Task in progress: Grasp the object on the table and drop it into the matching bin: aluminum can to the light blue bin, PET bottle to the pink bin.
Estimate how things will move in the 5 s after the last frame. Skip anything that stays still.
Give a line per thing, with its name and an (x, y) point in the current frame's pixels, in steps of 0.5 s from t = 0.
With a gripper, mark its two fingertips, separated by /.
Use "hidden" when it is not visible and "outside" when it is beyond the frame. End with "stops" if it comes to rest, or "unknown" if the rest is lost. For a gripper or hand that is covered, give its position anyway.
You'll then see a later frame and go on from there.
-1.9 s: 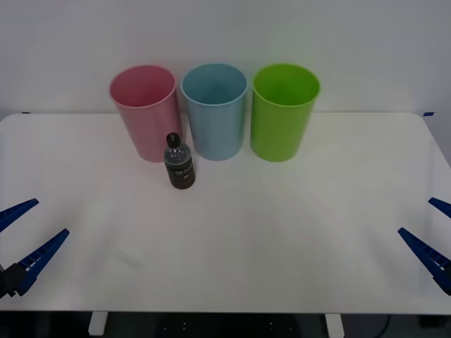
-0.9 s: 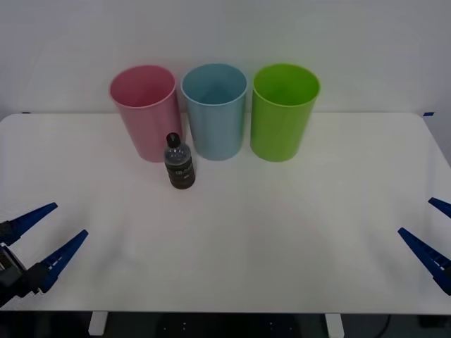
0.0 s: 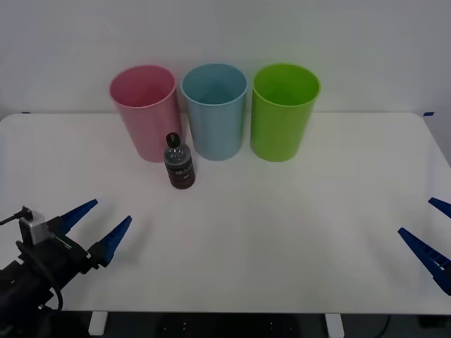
robot's left gripper: (128, 216)/(96, 202) (143, 212)/(110, 200) (162, 202)/(126, 188) (176, 193)/(140, 180) (183, 185)/(148, 174) (187, 175)/(152, 164) (191, 168)/(156, 158) (193, 164)/(158, 154) (195, 162)/(164, 153) (184, 162)/(178, 160) (179, 165)/(173, 162)

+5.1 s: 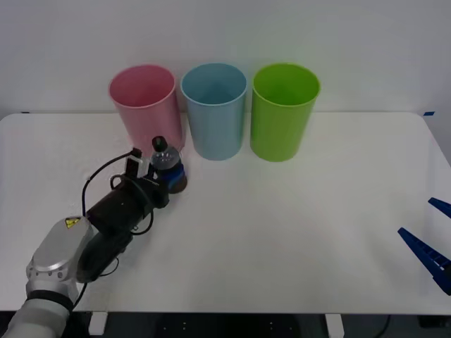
PET bottle with dark drink: (168, 167) (152, 163) (132, 151) (115, 126) (101, 92) (92, 67) (108, 51) (117, 47) (130, 58) (148, 93) hidden
robot's left gripper: (176, 164)/(170, 162) (159, 161)/(153, 159) (140, 148)/(133, 146) (124, 124)/(117, 121) (112, 91)/(105, 88) (104, 65)/(97, 63) (116, 50)/(109, 48) (127, 41)/(120, 39) (131, 43)/(123, 41) (146, 48)/(110, 40) (137, 70)/(104, 65)

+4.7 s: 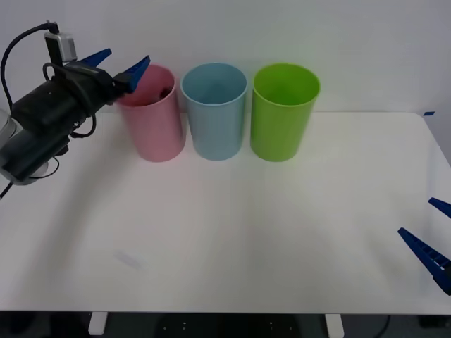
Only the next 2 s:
robot's left gripper: (145, 57)/(110, 51) (127, 82)/(95, 76) (104, 118)/(73, 107) (85, 165)/(55, 143) (68, 199)/(41, 173)

